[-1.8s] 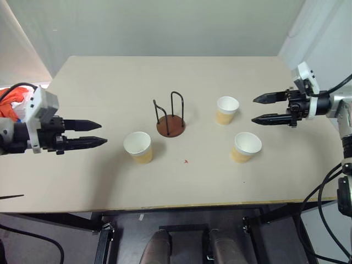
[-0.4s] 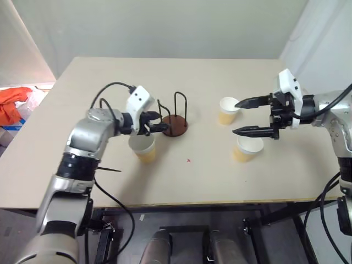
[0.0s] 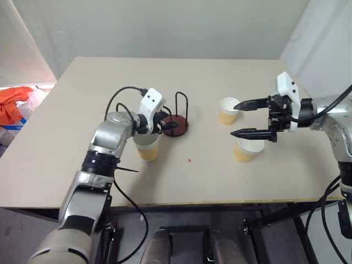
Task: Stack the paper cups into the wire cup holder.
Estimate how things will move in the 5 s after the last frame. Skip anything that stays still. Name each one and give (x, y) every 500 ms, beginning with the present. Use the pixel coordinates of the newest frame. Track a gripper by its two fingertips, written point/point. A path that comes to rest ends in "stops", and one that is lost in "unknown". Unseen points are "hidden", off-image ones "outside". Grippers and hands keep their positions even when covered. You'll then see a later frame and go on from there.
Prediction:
wire cup holder with wooden base: (172, 117) (174, 117) (192, 117) (194, 133) (197, 150) (197, 157) (195, 157) (193, 158) stops
white and tan paper cup: (247, 147) (247, 147) (252, 148) (252, 148) (252, 148) (252, 148) (251, 148) (250, 148) (245, 140) (218, 128) (196, 139)
white and tan paper cup: (147, 145) (152, 142) (145, 147) (146, 147) (147, 146) (147, 146) (146, 147) (144, 147) (144, 147) (142, 148) (140, 149)
left gripper: (169, 114)/(178, 124) (177, 116)/(179, 118) (194, 116)/(196, 118) (196, 129)/(198, 137) (197, 143)/(199, 155) (191, 143)/(193, 166) (174, 134)/(175, 163) (156, 126)/(156, 161) (146, 121)/(146, 158) (141, 121)/(142, 156) (137, 120)/(141, 154)
right gripper: (233, 108)/(230, 133) (237, 107)/(233, 132) (238, 117)/(238, 146) (235, 125)/(237, 153) (233, 133)/(236, 160) (234, 137)/(237, 163) (239, 140)/(240, 162) (244, 142)/(244, 161) (247, 139)/(242, 150) (225, 129)/(219, 139) (204, 128)/(207, 143)

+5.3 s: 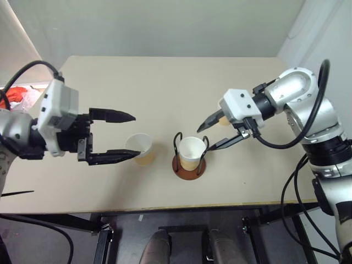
white and tan paper cup: (226, 111) (226, 111) (226, 111) (219, 109) (198, 103) (193, 128) (194, 133) (192, 139) (190, 146) (188, 150) (189, 150)
white and tan paper cup: (140, 149) (140, 149) (140, 149) (140, 149) (138, 150) (138, 150) (138, 150) (138, 150) (138, 150) (139, 150) (144, 141)
left gripper: (136, 119)/(141, 152) (150, 90)/(164, 115) (150, 93)/(165, 119) (139, 91)/(155, 119) (111, 91)/(125, 123) (111, 107)/(119, 140) (110, 112)/(119, 145) (122, 124)/(127, 155) (136, 139)/(137, 168) (145, 150)/(145, 175) (146, 148)/(150, 156)
right gripper: (197, 131)/(207, 150) (223, 90)/(219, 107) (225, 106)/(221, 119) (215, 110)/(214, 114) (202, 108)/(201, 113) (195, 134)/(195, 139) (196, 139)/(196, 143) (189, 129)/(189, 142) (181, 117)/(181, 140) (178, 107)/(176, 137) (197, 108)/(192, 136)

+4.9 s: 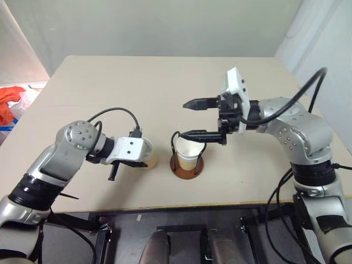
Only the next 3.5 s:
wire cup holder with wooden base: (187, 158) (193, 157) (196, 157) (200, 158) (201, 158) (199, 159) (193, 159) (190, 158)
white and tan paper cup: (188, 155) (194, 153) (197, 154) (202, 155) (203, 156) (201, 156) (195, 156) (191, 155)
white and tan paper cup: (188, 150) (194, 150) (198, 150) (203, 151) (204, 152) (202, 152) (196, 152) (192, 151)
white and tan paper cup: (142, 152) (152, 97) (196, 125) (200, 132) (206, 142) (203, 148) (196, 148) (193, 147)
left gripper: (146, 160)/(148, 166) (147, 100)/(159, 116) (191, 128)/(194, 142) (197, 134)/(193, 147) (205, 141)/(193, 152) (181, 135)/(171, 149) (119, 132)/(119, 147) (87, 136)/(91, 151)
right gripper: (183, 106)/(179, 135) (255, 117)/(245, 141) (265, 127)/(251, 150) (278, 143)/(265, 167) (288, 156)/(275, 180) (280, 148)/(272, 174) (266, 130)/(266, 154) (259, 124)/(262, 145)

